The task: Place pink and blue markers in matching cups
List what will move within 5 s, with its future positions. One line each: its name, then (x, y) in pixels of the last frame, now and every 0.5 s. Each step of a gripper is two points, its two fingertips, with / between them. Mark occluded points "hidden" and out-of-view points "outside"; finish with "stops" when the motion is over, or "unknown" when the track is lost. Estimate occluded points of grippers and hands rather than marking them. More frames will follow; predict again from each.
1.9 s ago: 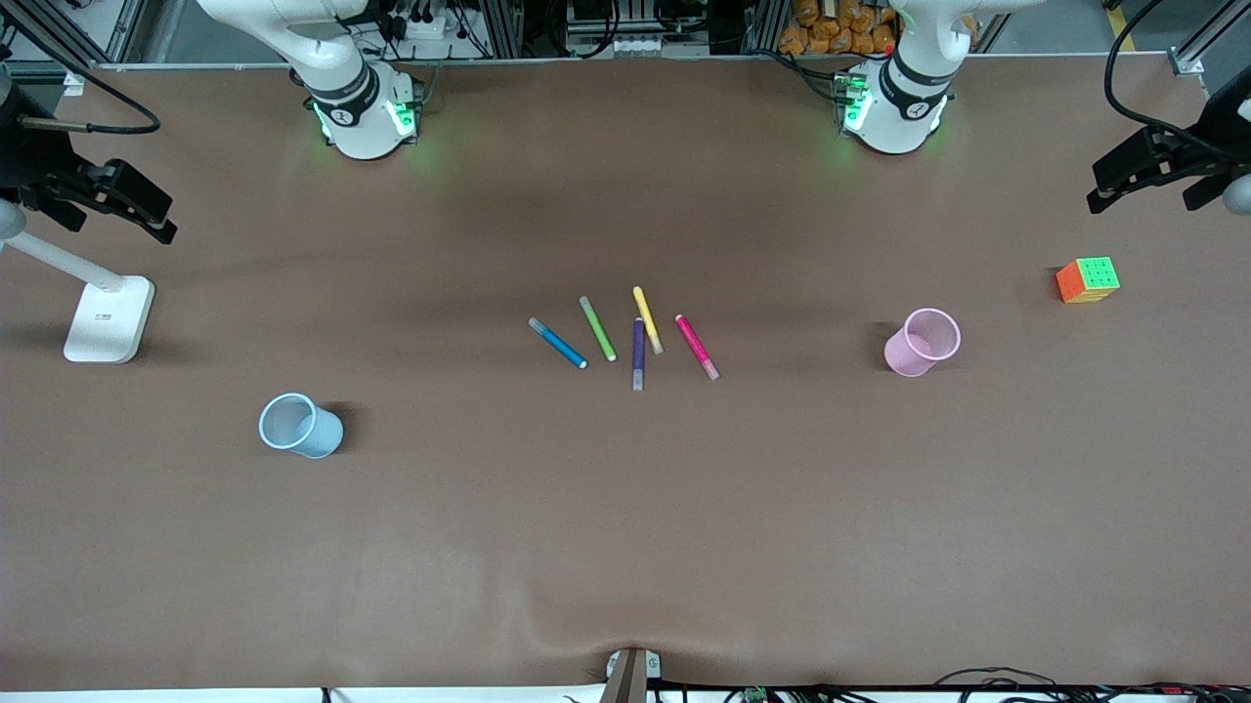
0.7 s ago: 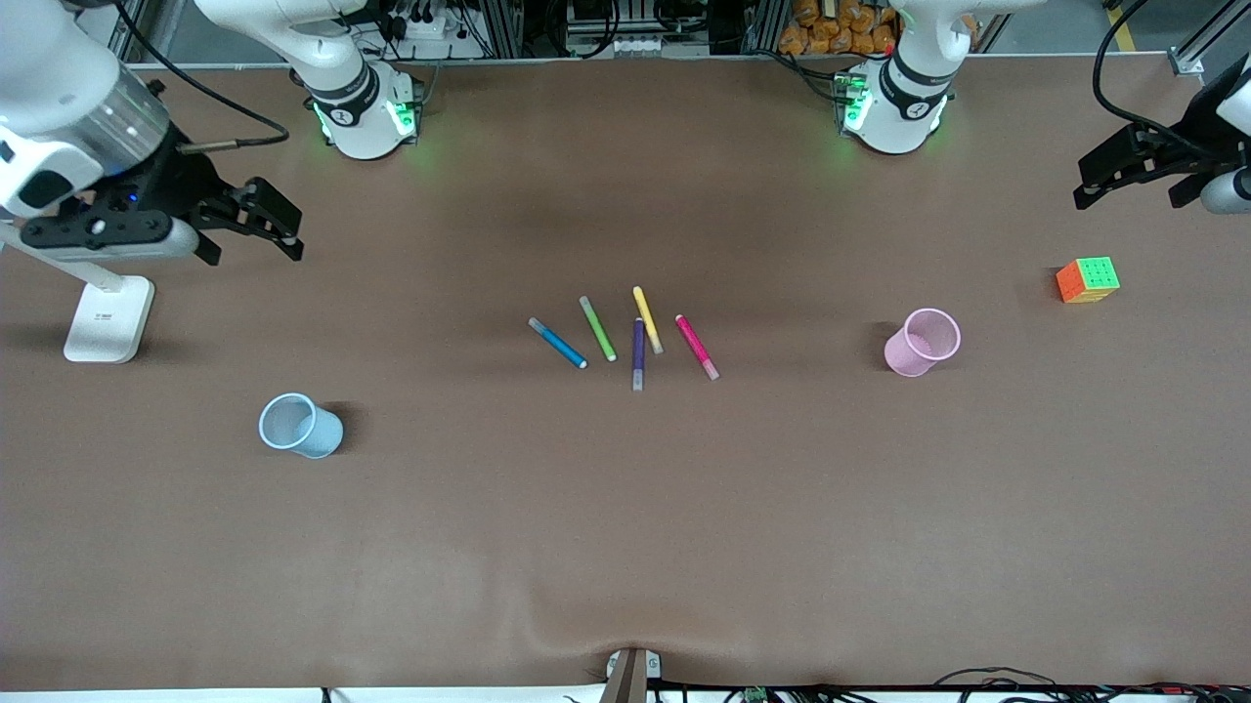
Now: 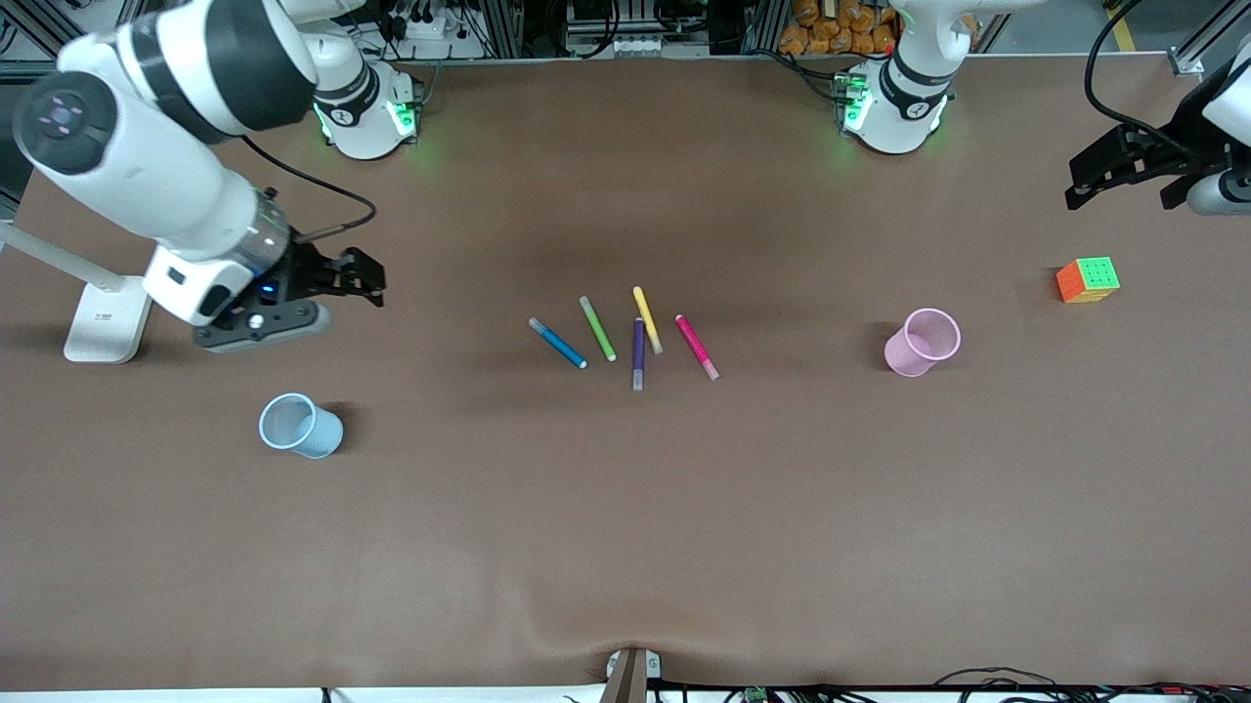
blue marker: (557, 344) (557, 344) (557, 344) (557, 344) (557, 344) (557, 344) (555, 345) (547, 352) hidden hidden (365, 375)
robot's left gripper: (1074, 207)/(1163, 205) (1063, 213)/(1151, 211) (1058, 220)/(1144, 217) (1047, 221)/(1133, 219) (971, 247)/(1049, 247) (883, 280)/(950, 278) (816, 333)/(874, 323) (777, 359)/(828, 343) (745, 360)/(793, 343) (718, 367)/(760, 350) (696, 369)/(728, 353)
robot's right gripper: (310, 315)/(378, 300) (422, 340)/(483, 317) (468, 358)/(522, 333) (511, 347)/(556, 321) (524, 356)/(567, 329) (527, 361)/(568, 335) (536, 359)/(562, 343) (544, 355)/(552, 350) (527, 353)/(535, 347) (464, 366)/(472, 360) (372, 388)/(379, 380)

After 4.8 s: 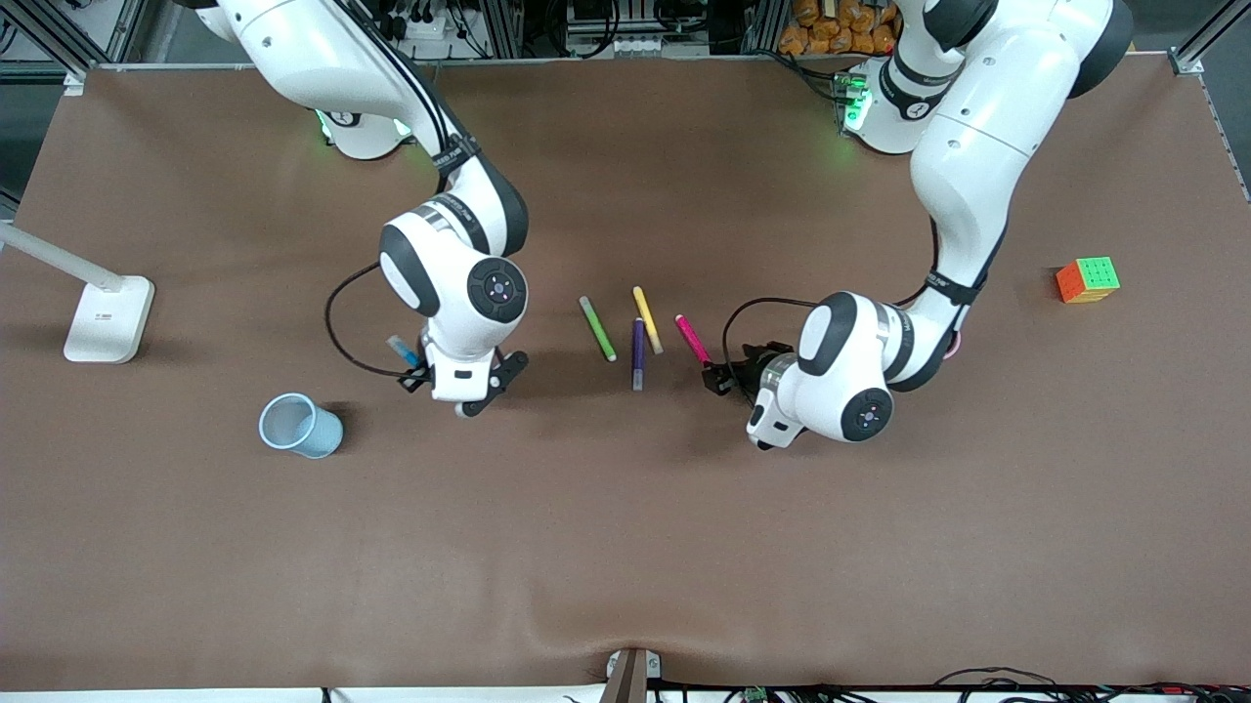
blue marker: (414, 363) (316, 388) (252, 403) (243, 404) (253, 403) (269, 412) (286, 421) (295, 426) stops
pink marker: (696, 346) (696, 346) (696, 347) (697, 350) (716, 355) (722, 354) (729, 352) (749, 355) (786, 363) (823, 370) (855, 359)
robot's left gripper: (707, 367)/(744, 351) (691, 369)/(720, 353) (698, 367)/(713, 358) (701, 368)/(709, 364) (723, 373)/(731, 369) (737, 375)/(746, 370) (743, 374)/(751, 369) (750, 376)/(759, 371) (796, 383)/(805, 378) (833, 391)/(843, 387) (863, 377)/(874, 373)
robot's right gripper: (420, 374)/(428, 367) (308, 408)/(315, 399) (248, 417)/(255, 408) (251, 416)/(257, 407) (259, 412)/(265, 404) (266, 418)/(284, 394) (248, 421)/(270, 398) (222, 401)/(253, 380) (152, 377)/(190, 363) (107, 336)/(186, 324) (41, 296)/(127, 289)

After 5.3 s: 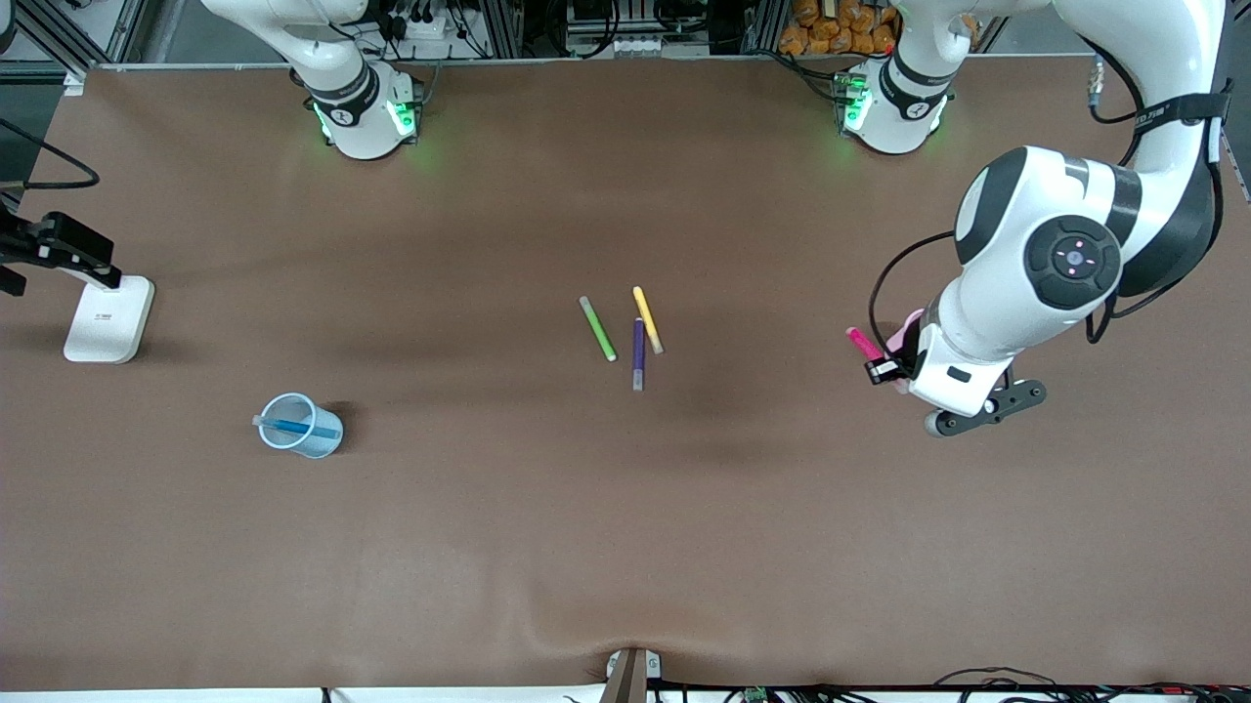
pink marker: (878, 359) (912, 350) (944, 347) (959, 349) (958, 351) (953, 351) (943, 349) (936, 346) stops
robot's left gripper: (886, 377)/(897, 373) (923, 365)/(934, 361) (965, 356)/(977, 351) (968, 360)/(979, 356) (963, 364)/(974, 360) (961, 367)/(972, 363) (947, 359)/(958, 356) (940, 354)/(951, 352) (936, 351)/(947, 348) (932, 349)/(947, 345) (915, 349)/(967, 337)
robot's right gripper: (26, 288)/(115, 281) (10, 281)/(102, 274) (10, 273)/(102, 266) outside/(92, 257) outside/(92, 256) (8, 261)/(99, 258) (17, 263)/(105, 260) stops

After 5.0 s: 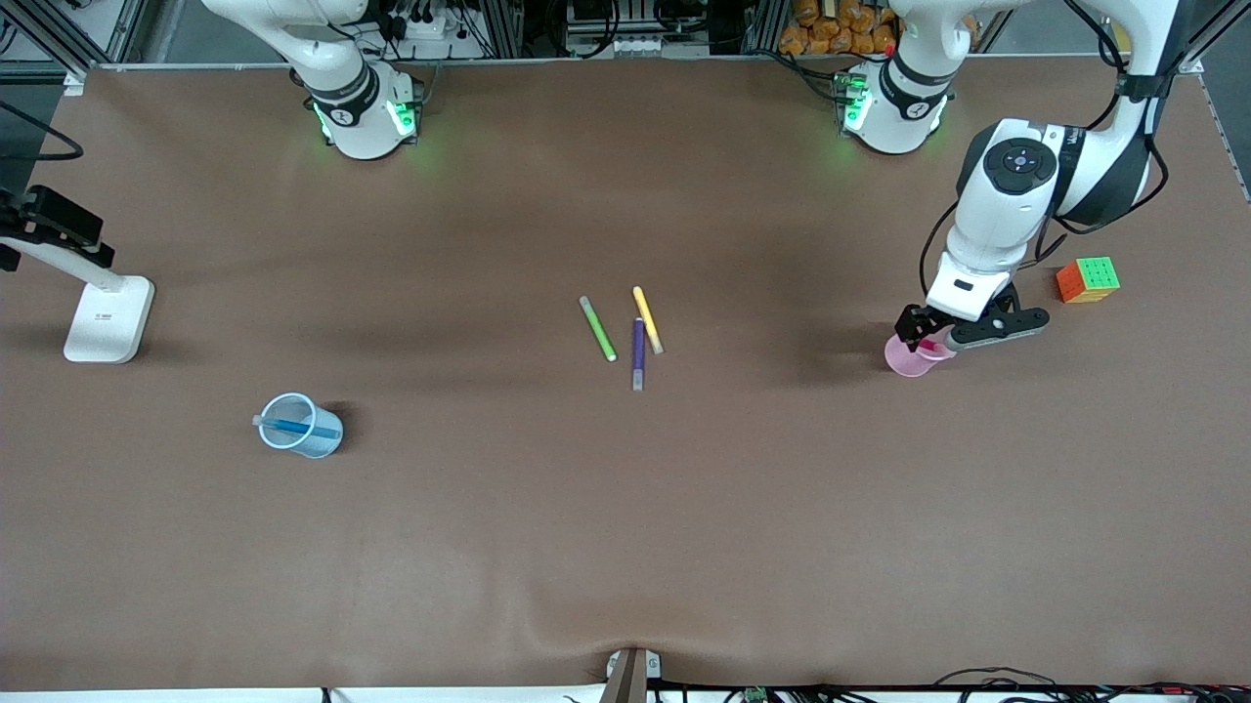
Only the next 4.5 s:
robot's left gripper: (914, 349)/(968, 336) (922, 351)/(977, 337) (958, 353)/(1016, 334) (969, 362)/(1028, 341) (984, 375)/(1045, 351) (990, 377)/(1055, 357) (1021, 360)/(1094, 343) (1062, 322)/(1141, 304) (1067, 285)/(1148, 271) (1065, 238)/(1151, 232)
robot's right gripper: (20, 263)/(108, 260) (21, 263)/(108, 260) (23, 263)/(110, 260) (20, 264)/(107, 262) outside/(84, 260) (0, 267)/(89, 266) stops

